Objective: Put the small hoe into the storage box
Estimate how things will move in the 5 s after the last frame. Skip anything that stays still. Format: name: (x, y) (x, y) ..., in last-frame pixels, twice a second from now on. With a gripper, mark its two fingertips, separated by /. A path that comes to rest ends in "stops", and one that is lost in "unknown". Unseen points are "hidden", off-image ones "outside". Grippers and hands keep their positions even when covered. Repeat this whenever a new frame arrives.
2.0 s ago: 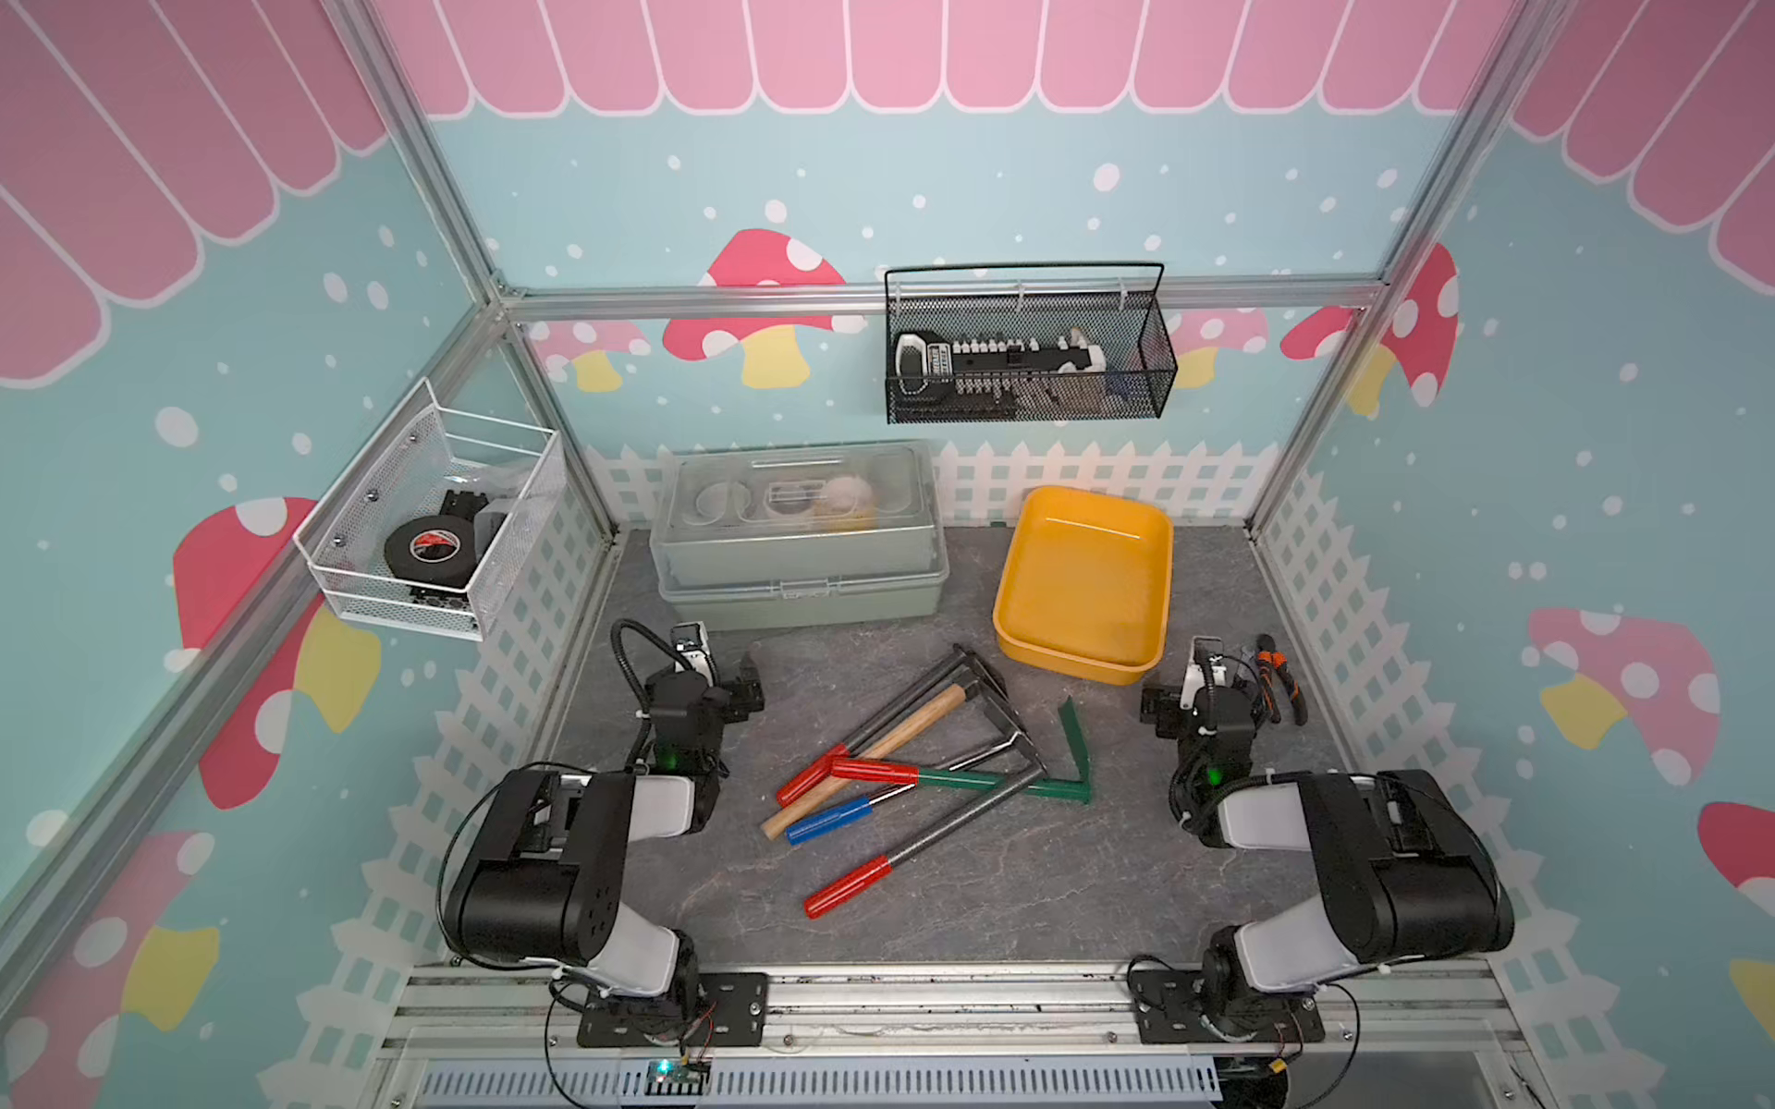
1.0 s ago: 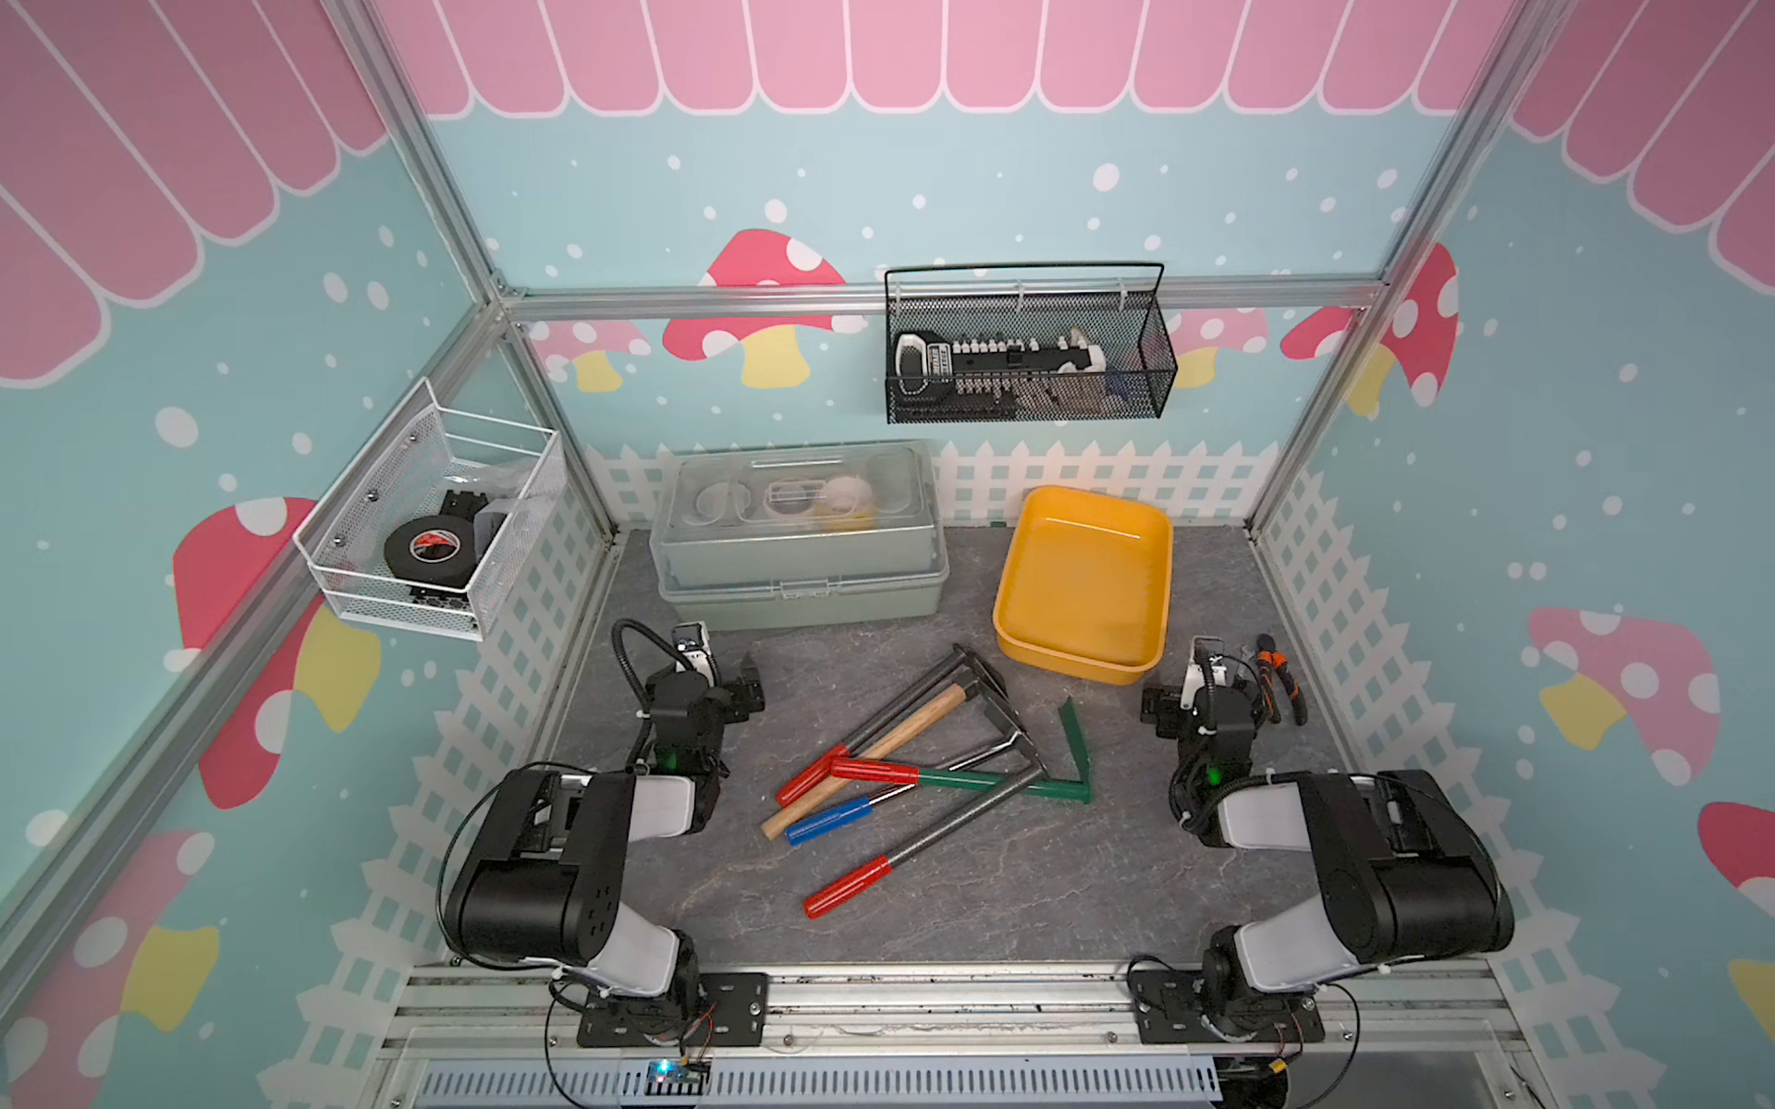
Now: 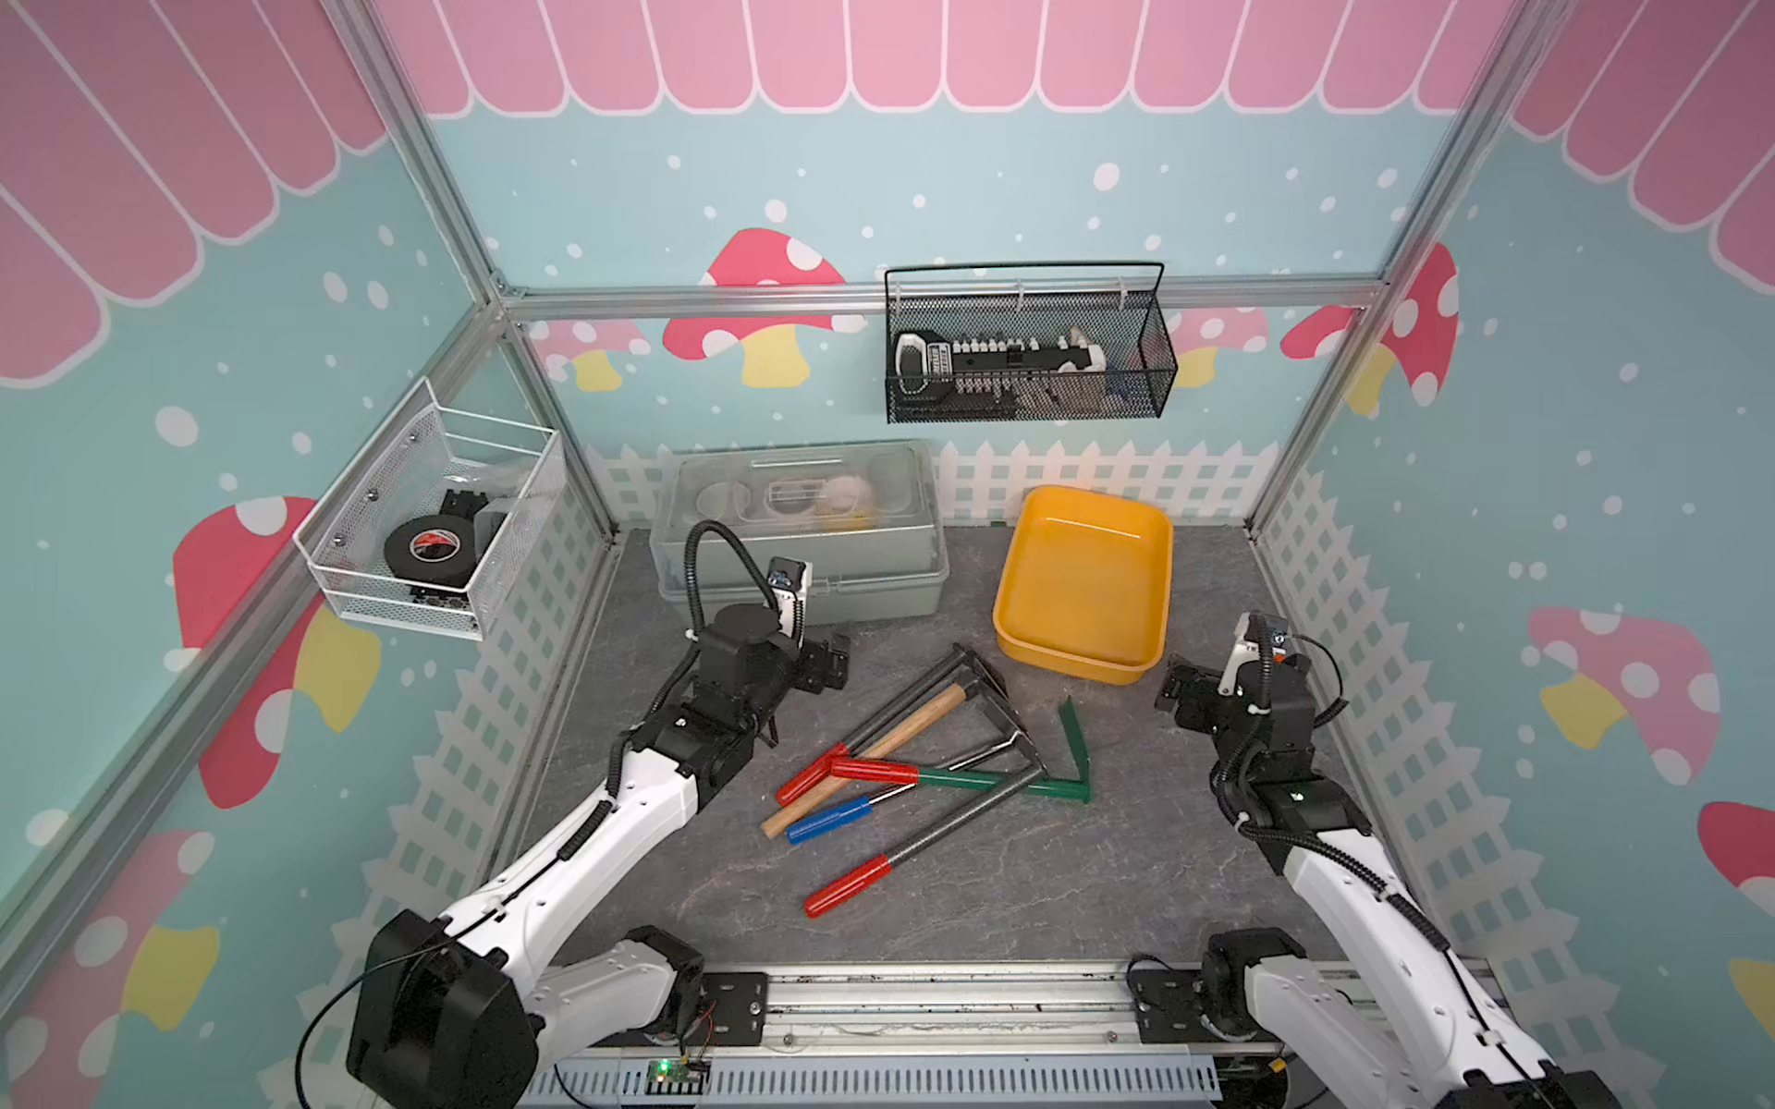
gray hoe with red grip: (935, 829) (935, 829) (935, 829) (935, 829) (935, 829) (937, 833) (942, 829) (955, 807) (986, 767) (1027, 711) (1049, 661)
robot's left gripper: (781, 609)/(852, 627) (875, 715)/(935, 762) (905, 788)/(954, 845) (915, 814)/(954, 860) (925, 835)/(952, 868) (931, 835)/(946, 853) (935, 834)/(945, 846) (947, 812)/(957, 824) (983, 771)/(994, 783) (1023, 710)/(1035, 721) (1057, 660)/(1069, 668)
robot's right gripper: (1172, 658)/(1248, 676) (1138, 683)/(1205, 705) (1109, 710)/(1179, 725) (1094, 728)/(1164, 737) (1095, 724)/(1163, 738) (1101, 727)/(1167, 743) (1100, 729)/(1165, 747) (1098, 725)/(1163, 744) (1102, 723)/(1167, 743) (1117, 724)/(1181, 747) (1121, 724)/(1186, 749)

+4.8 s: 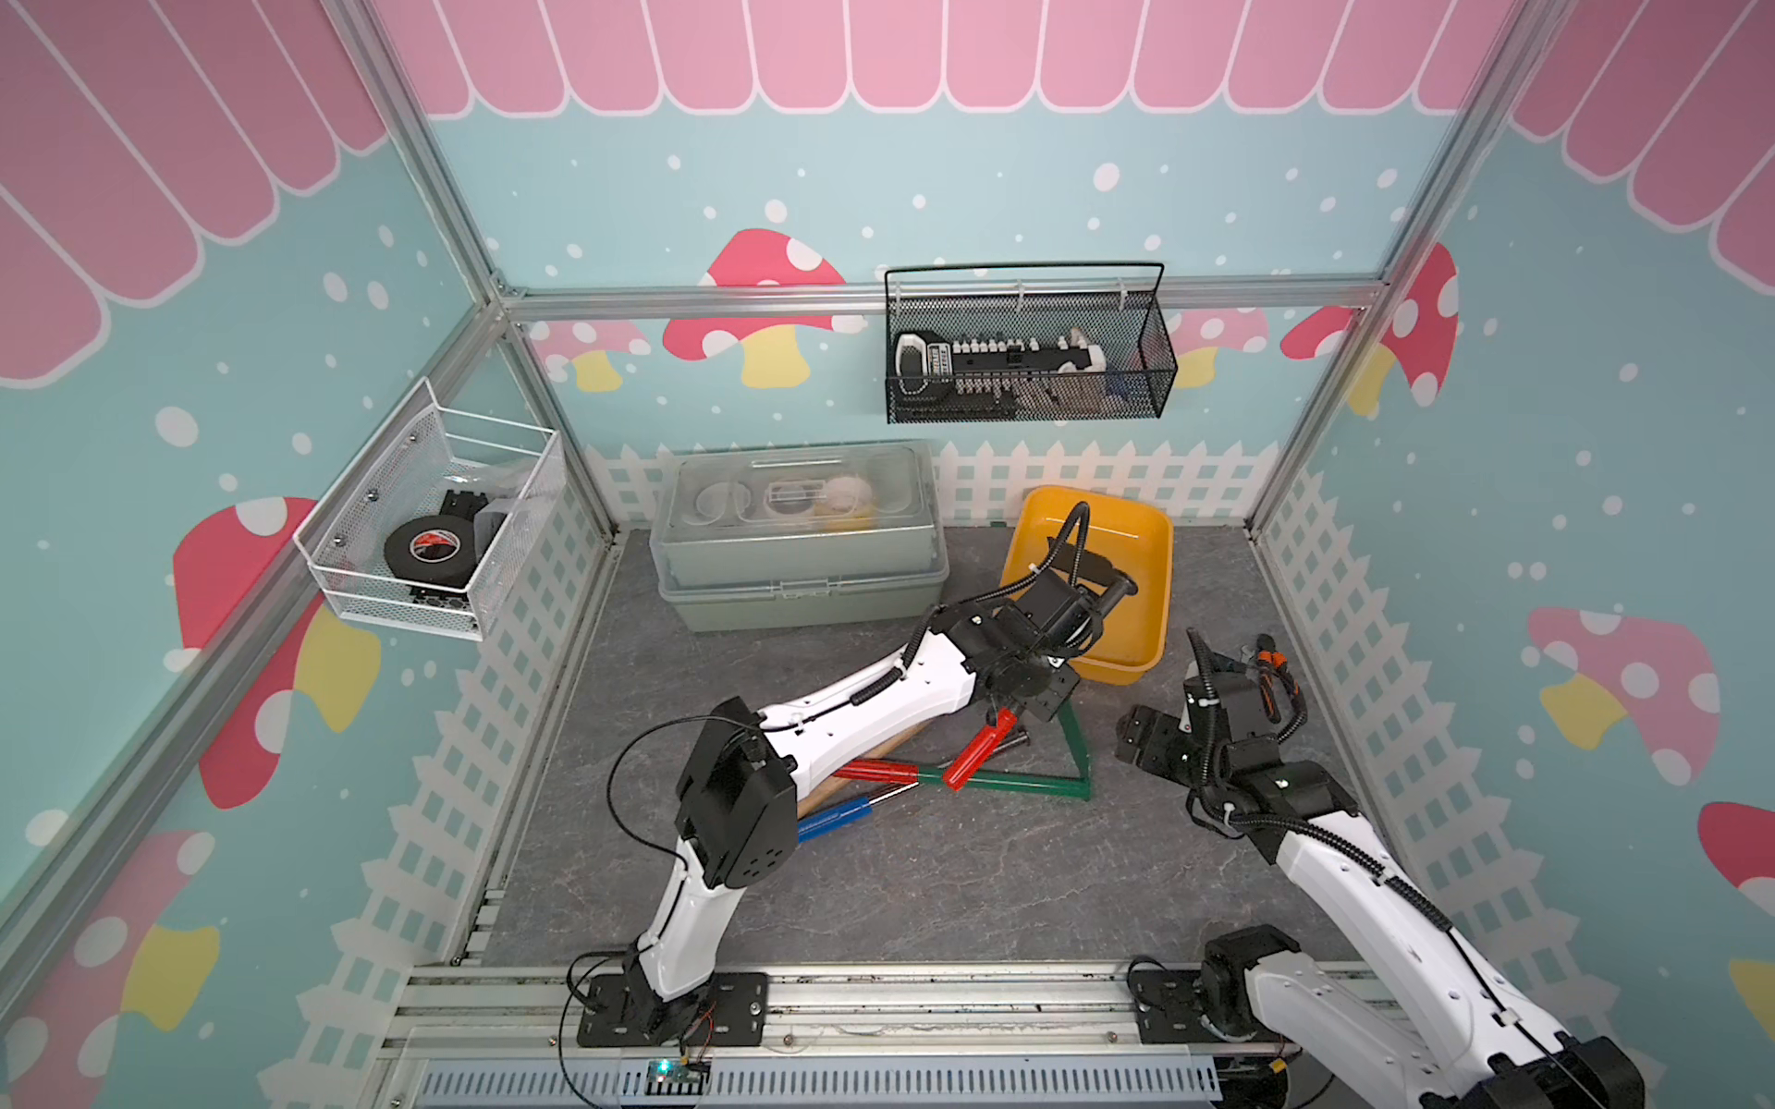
gray hoe with red grip: (1048, 671) (1051, 647) (1053, 623) (1053, 627) (1052, 635) (1059, 636) (1069, 622) stops
robot's left gripper: (1042, 676)/(1054, 686) (1063, 636)/(1075, 643) (1053, 625)/(1065, 630) (1053, 638)/(1065, 642) (1053, 640)/(1065, 643) (1059, 640)/(1076, 644) (1057, 641)/(1088, 647) (1045, 622)/(1081, 628) (979, 639)/(1018, 647) (914, 685)/(954, 693) (888, 706)/(927, 713)
robot's right gripper: (1121, 725)/(1185, 749) (1130, 724)/(1194, 750) (1129, 728)/(1193, 753) (1127, 726)/(1190, 751) (1123, 723)/(1185, 747) (1123, 722)/(1185, 746) (1111, 723)/(1170, 747) (1099, 690)/(1155, 713) (1081, 660)/(1124, 678) (1046, 660)/(1088, 677) (1032, 664)/(1066, 678)

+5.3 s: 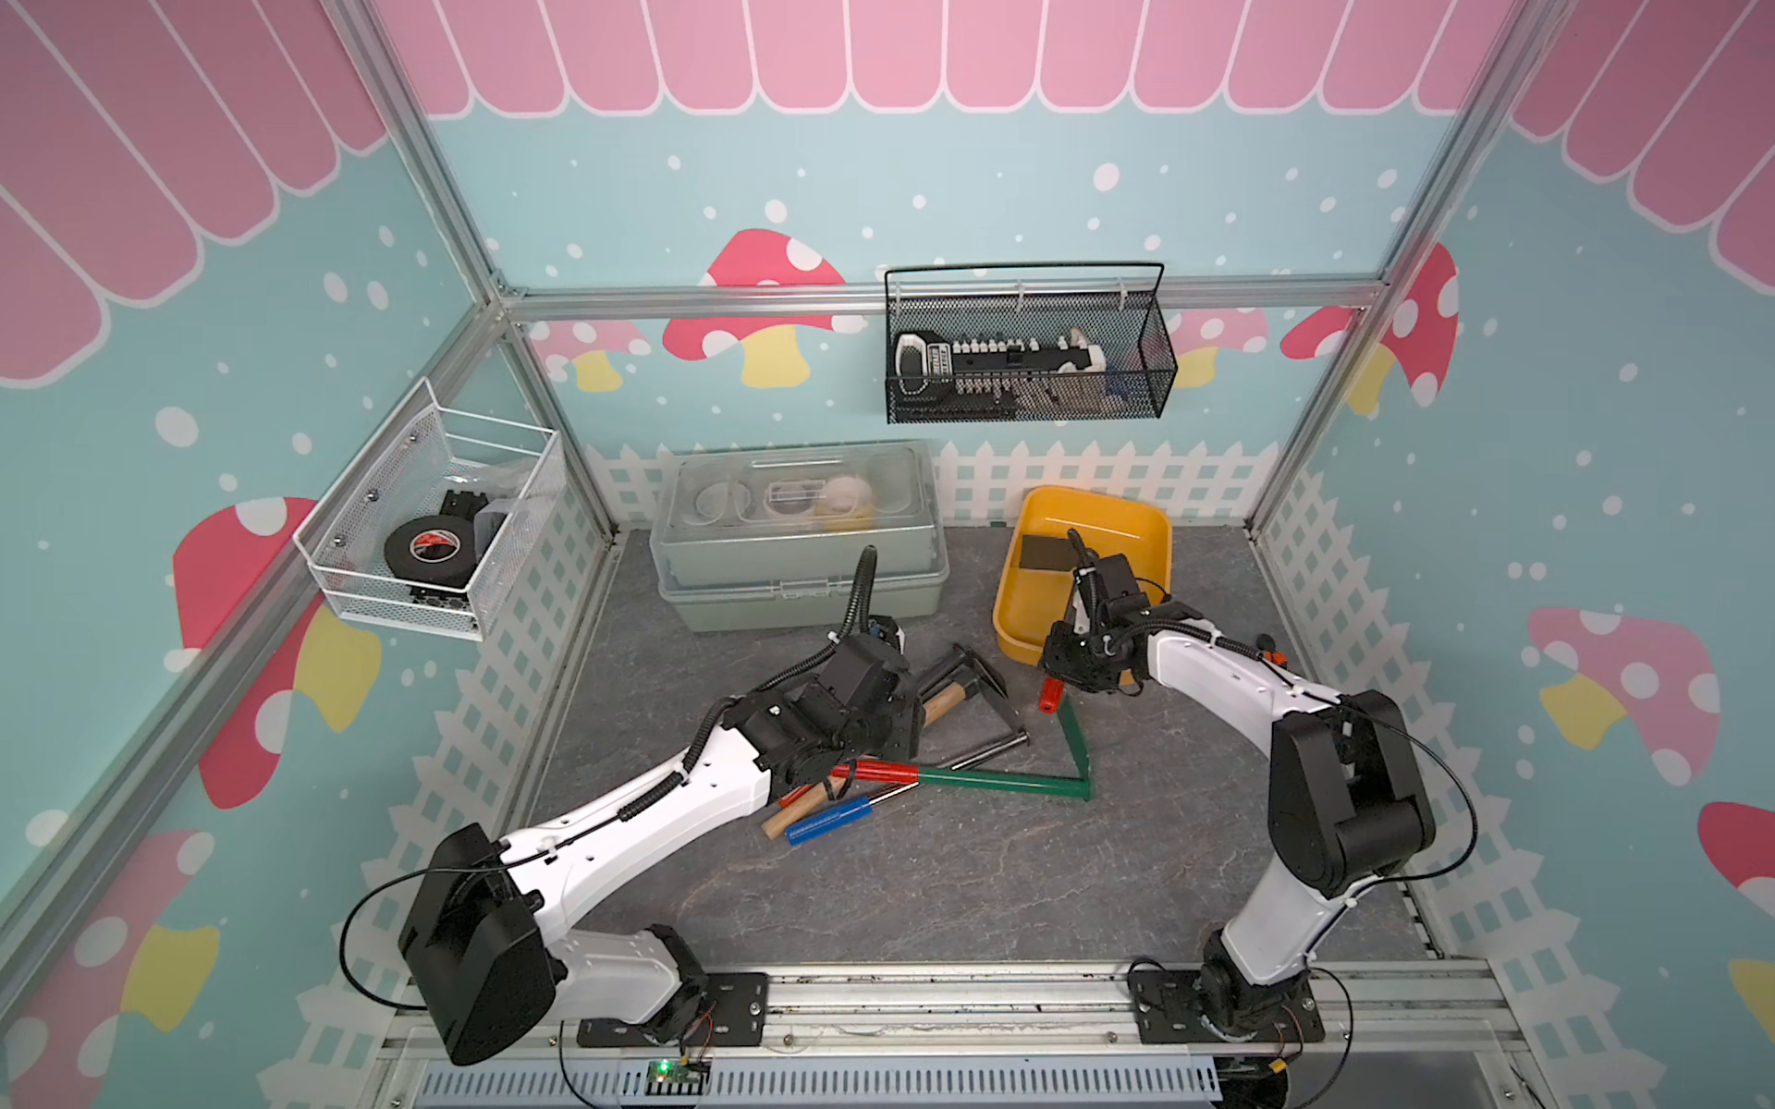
robot's left gripper: (884, 711)/(923, 718) (885, 710)/(924, 716) (886, 711)/(925, 717) (895, 713)/(932, 720) (900, 717)/(938, 724) (908, 734)/(946, 750) (919, 761)/(955, 786) (922, 763)/(953, 797) (952, 763)/(976, 794) (968, 782)/(987, 811) (973, 791)/(990, 816)
robot's right gripper: (1040, 665)/(1060, 673) (1060, 659)/(1075, 665) (1083, 668)/(1100, 673) (1100, 697)/(1116, 700) (1086, 654)/(1101, 655) (1081, 634)/(1099, 637) (1077, 622)/(1106, 625) (1081, 633)/(1129, 639) (1093, 685)/(1142, 695) stops

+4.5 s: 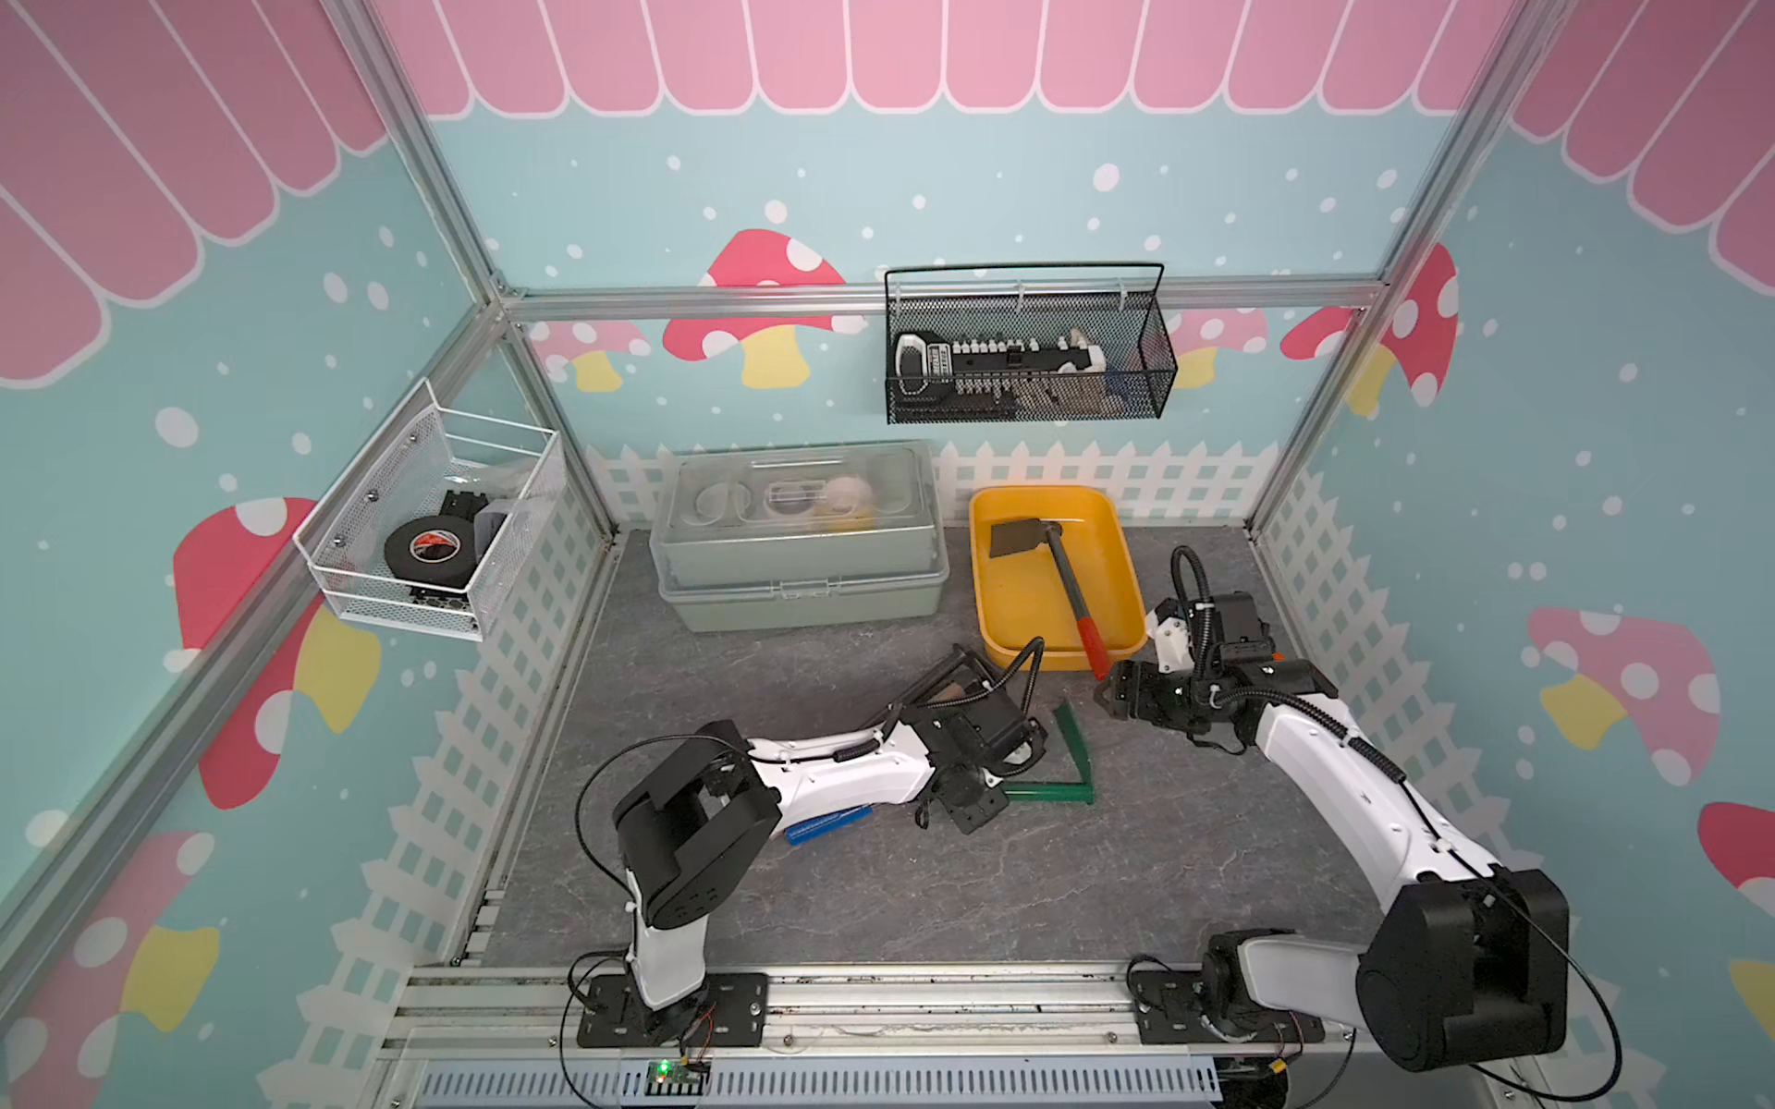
green hoe with red grip: (976, 782) (978, 789) (980, 794) (981, 798) (981, 802) (979, 804) (990, 796) (1005, 786) (1021, 780) (1034, 785) (1038, 797)
robot's left gripper: (968, 782)/(987, 811) (973, 791)/(990, 816) (977, 796)/(990, 816) (984, 797)/(993, 813) (988, 800)/(994, 811) (985, 802)/(992, 813) (1003, 789)/(1011, 801) (1022, 780)/(1030, 790) (1037, 779)/(1046, 789) (1048, 781)/(1058, 791) (1052, 791)/(1062, 801)
robot's right gripper: (1097, 695)/(1147, 705) (1098, 695)/(1148, 705) (1099, 696)/(1149, 706) (1102, 696)/(1153, 706) (1104, 706)/(1154, 717) (1098, 735)/(1144, 754) (1089, 753)/(1123, 785) (1069, 743)/(1094, 779) (1044, 740)/(1065, 775) (1045, 745)/(1057, 768) (1056, 749)/(1062, 761)

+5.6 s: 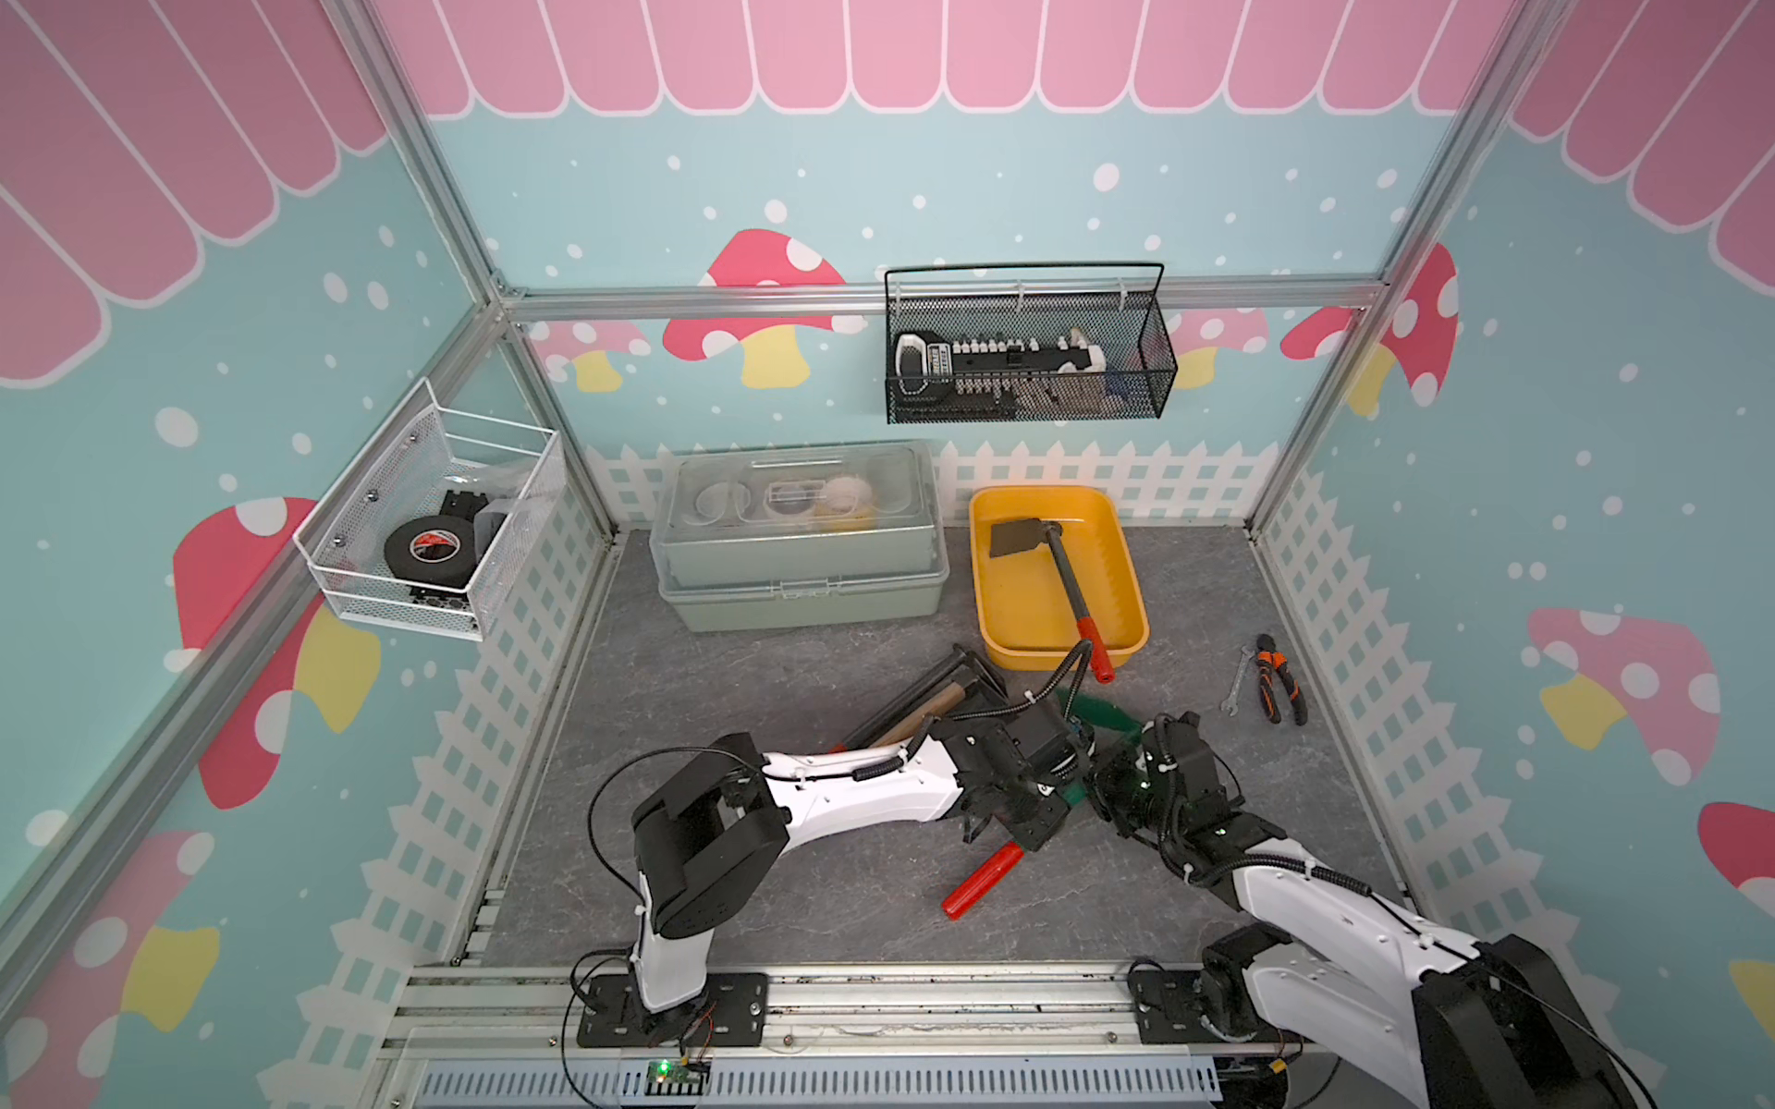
green hoe with red grip: (1048, 810) (1048, 807) (1048, 804) (1046, 779) (1057, 757) (1069, 710) (1085, 648) (1079, 606) (1058, 584) (1043, 578) (1032, 574)
robot's left gripper: (1035, 805)/(1060, 829) (1038, 816)/(1064, 839) (1044, 827)/(1054, 836) (1041, 799)/(1052, 809) (1043, 781)/(1055, 791) (1061, 730)/(1074, 739) (1079, 664)/(1092, 670) (1075, 625)/(1088, 628) (1059, 603)/(1071, 604) (1047, 599)/(1059, 598) (1040, 591)/(1051, 588)
robot's right gripper: (1069, 759)/(1074, 771) (1067, 750)/(1074, 762) (1068, 747)/(1074, 758) (1060, 703)/(1072, 719) (1057, 685)/(1081, 713) (1088, 670)/(1126, 698) (1117, 692)/(1168, 718) (1134, 708)/(1190, 732) stops

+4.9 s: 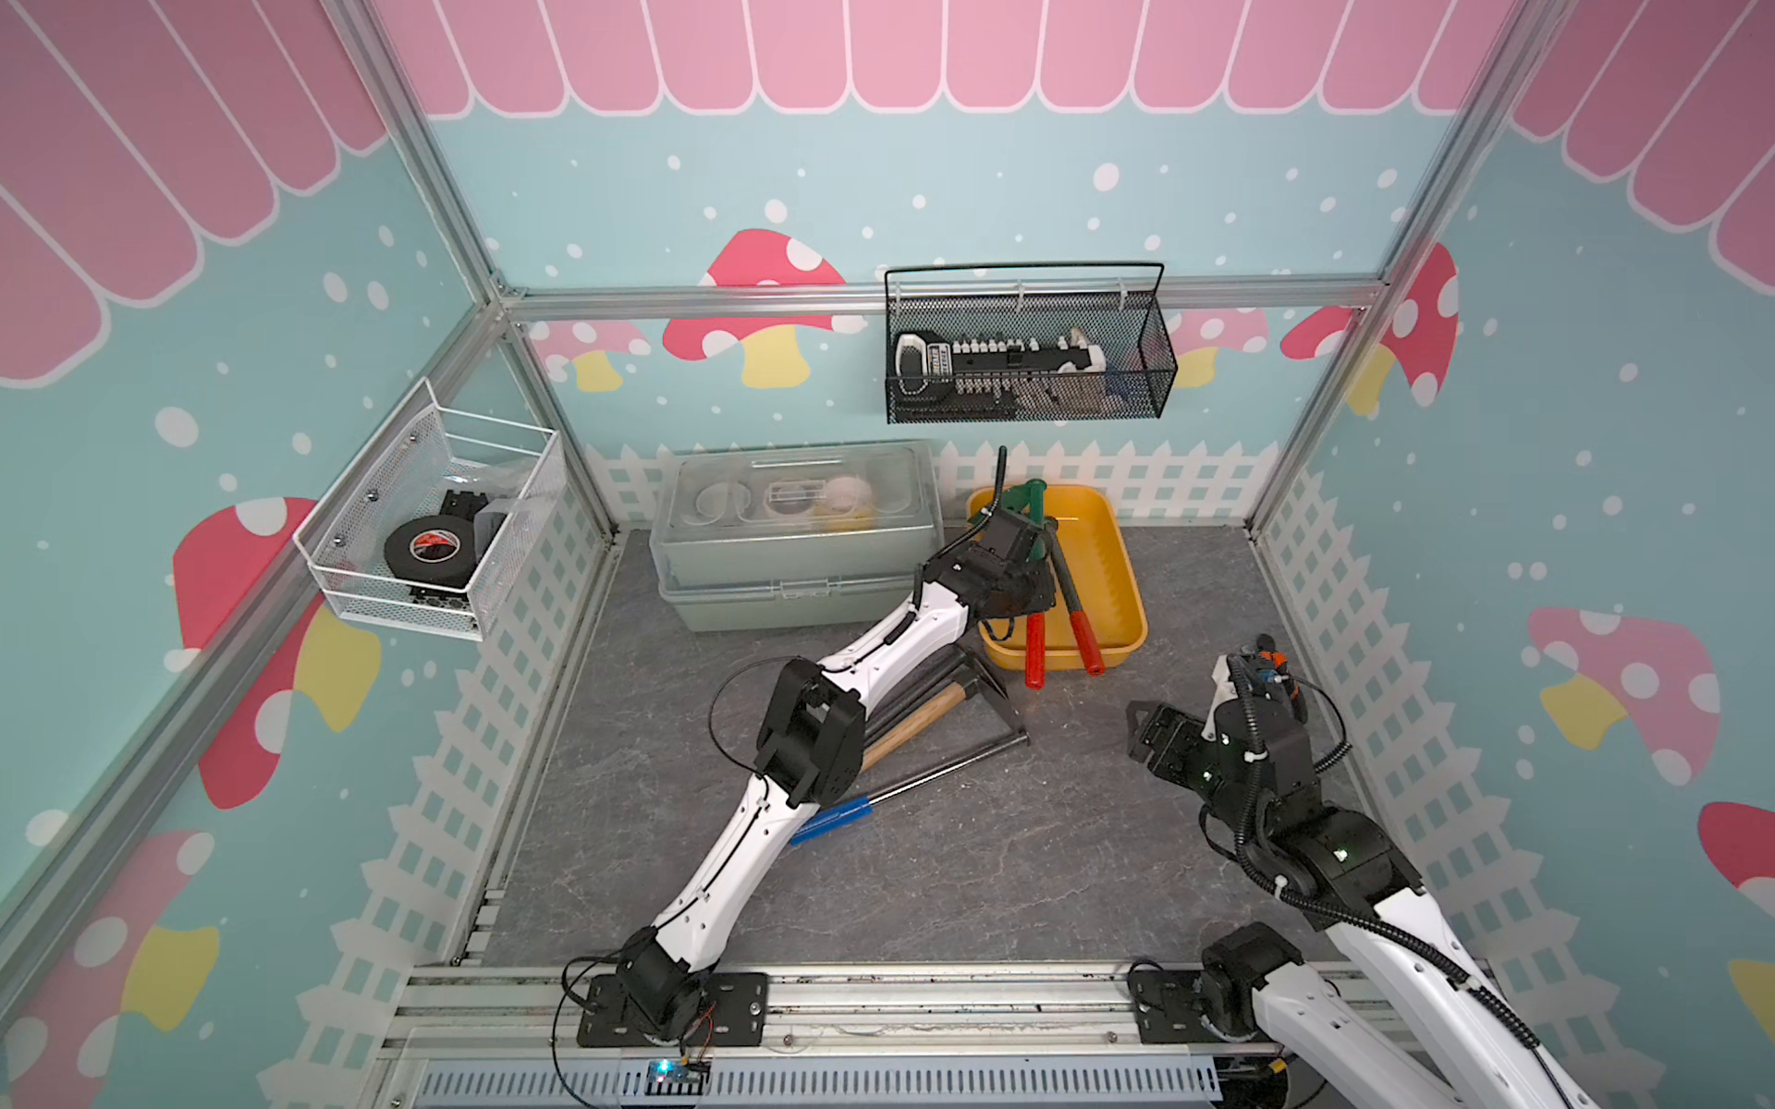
robot's left gripper: (1039, 592)/(1050, 590) (1044, 595)/(1054, 592) (1045, 596)/(1056, 592) (1035, 593)/(1054, 585) (1031, 599)/(1055, 592) (1005, 579)/(1032, 579) (936, 655)/(965, 659) (898, 704)/(930, 713) (888, 759)/(925, 777) (889, 784)/(923, 805) (892, 785)/(923, 805)
robot's right gripper: (1132, 706)/(1190, 729) (1131, 709)/(1189, 732) (1132, 709)/(1190, 732) (1131, 711)/(1189, 733) (1118, 715)/(1178, 733) (1070, 726)/(1125, 734) (1044, 735)/(1095, 740) stops

